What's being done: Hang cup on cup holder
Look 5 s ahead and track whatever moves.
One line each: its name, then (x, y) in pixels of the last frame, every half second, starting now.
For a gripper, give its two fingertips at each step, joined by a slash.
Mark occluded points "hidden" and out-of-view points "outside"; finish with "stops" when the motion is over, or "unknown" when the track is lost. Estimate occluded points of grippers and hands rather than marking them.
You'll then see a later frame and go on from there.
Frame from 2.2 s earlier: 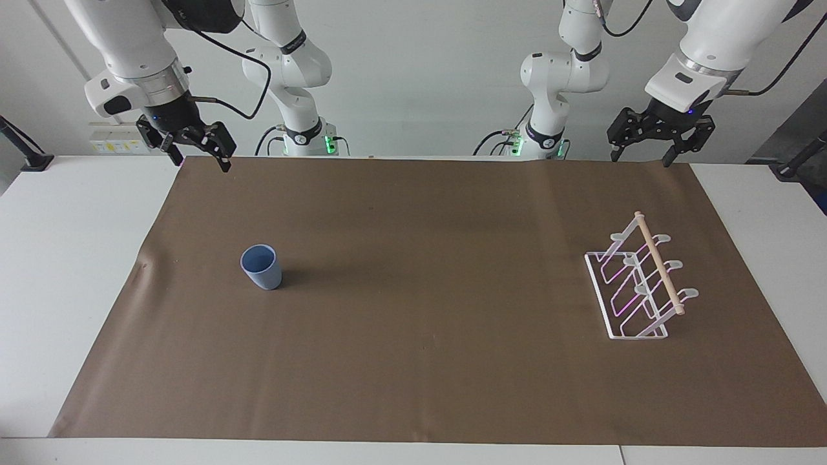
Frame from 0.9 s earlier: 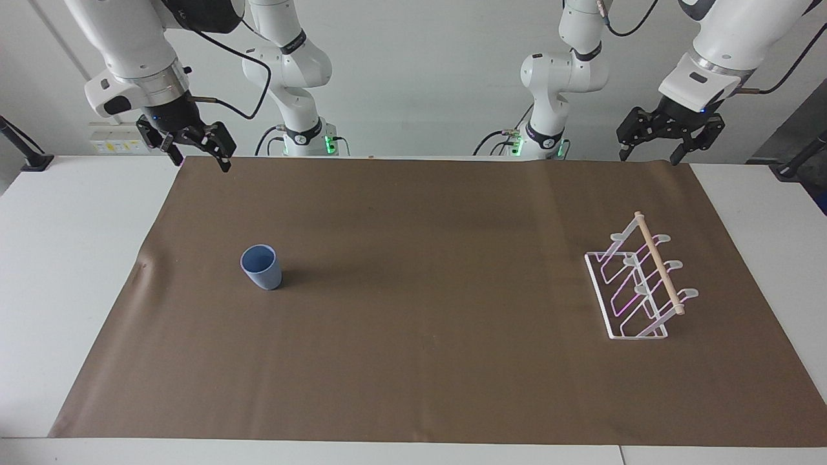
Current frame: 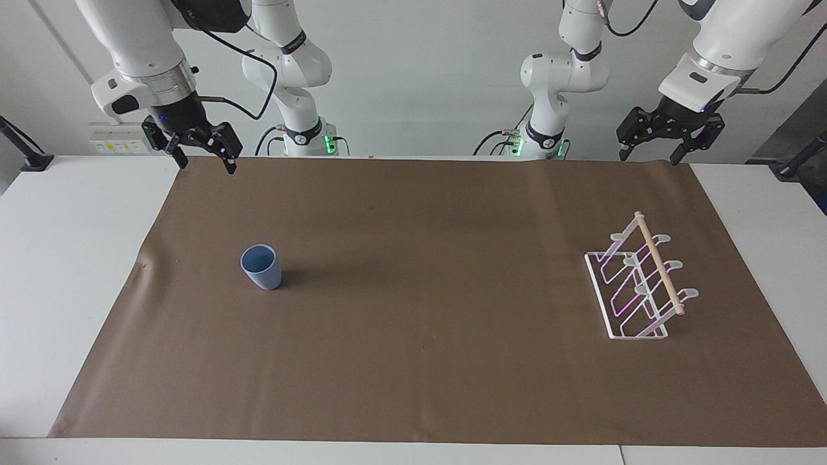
blue cup: (261, 267) (261, 267) (261, 267) (261, 267) (261, 267) (261, 267) (261, 267) (260, 267) (267, 253) (312, 230) (362, 197)
robot's left gripper: (626, 157)/(673, 161) (626, 157)/(673, 161) (626, 157)/(673, 161) (626, 157)/(673, 161) (626, 157)/(673, 161) (626, 157)/(673, 161) (626, 157)/(673, 161) (626, 157)/(673, 161) (626, 157)/(674, 160) (608, 156)/(649, 158) (579, 163)/(605, 159)
robot's right gripper: (186, 165)/(231, 170) (177, 177)/(222, 180) (189, 217)/(231, 218) (207, 255)/(247, 254) (221, 264)/(259, 262) (221, 265)/(259, 261) (237, 266)/(248, 265) (242, 265)/(244, 265) (247, 251)/(249, 251) (288, 230)/(289, 230) (342, 204)/(343, 203)

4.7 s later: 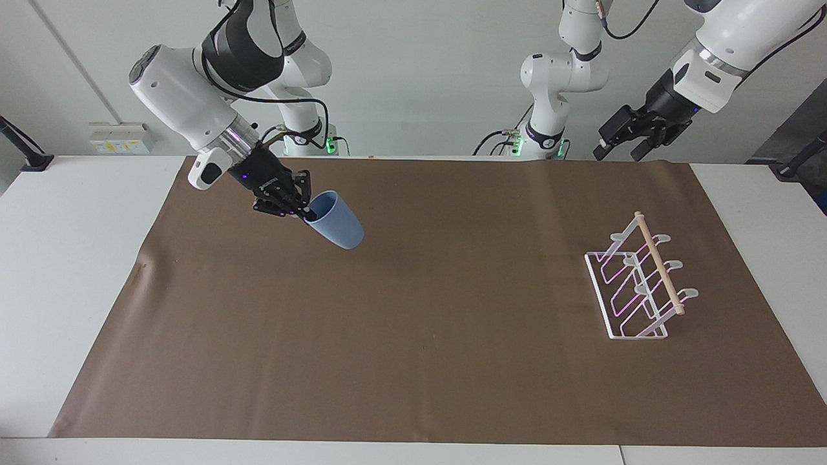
blue cup: (333, 220) (383, 182) (428, 147) (448, 152) (459, 154) (459, 154) (458, 155) stops
robot's left gripper: (599, 156)/(634, 157) (565, 172)/(584, 163) (527, 185)/(536, 164) (505, 181)/(506, 153) (485, 176)/(486, 146) (484, 178)/(482, 145) (477, 181)/(473, 147) (470, 178)/(467, 151) stops
robot's right gripper: (313, 221)/(315, 220) (360, 189)/(361, 187) (406, 159)/(407, 158) (423, 162)/(423, 161) (441, 164)/(441, 162) (440, 164)/(440, 163) (440, 164)/(440, 163) (436, 168)/(437, 167) stops

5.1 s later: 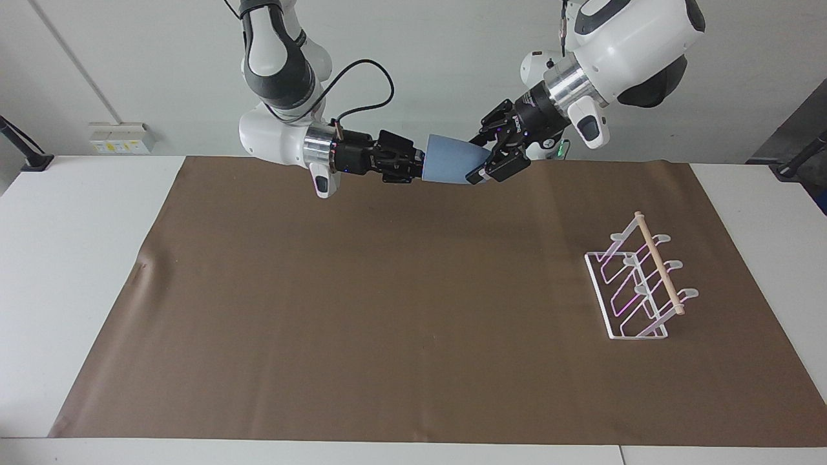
blue cup: (456, 160) (458, 163) (471, 174) (496, 192) (539, 220) (591, 241) (637, 257) (663, 270) (658, 283) (644, 293) (639, 293)
robot's left gripper: (471, 179)/(468, 152) (473, 182)/(470, 155) (479, 188)/(478, 163) (506, 204)/(510, 183) (548, 233)/(555, 214) (602, 250)/(612, 233) (647, 265)/(659, 248) (671, 276)/(687, 259) (665, 290)/(682, 273) (649, 300)/(668, 284) (641, 299)/(661, 284)
robot's right gripper: (437, 173)/(438, 161) (432, 176)/(433, 160) (408, 187)/(412, 161) (369, 200)/(388, 180) (319, 212)/(353, 201) (272, 219)/(313, 214) (226, 195)/(269, 195) (194, 161)/(238, 163) (179, 151)/(223, 154) (168, 154)/(210, 159) (168, 153)/(211, 160)

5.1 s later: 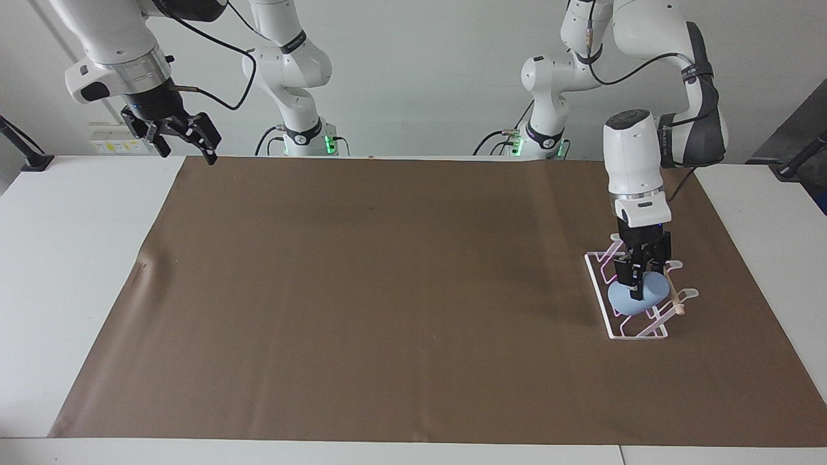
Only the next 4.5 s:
blue cup: (638, 293) (633, 306) (625, 304) stops
robot's left gripper: (641, 299)/(661, 284) (642, 298)/(664, 280) (650, 288)/(676, 267) (605, 261)/(634, 238) (598, 223)/(639, 207) (612, 195)/(659, 189) (619, 182)/(668, 182) (634, 174)/(681, 176) (628, 168)/(674, 171) (630, 163)/(677, 166)

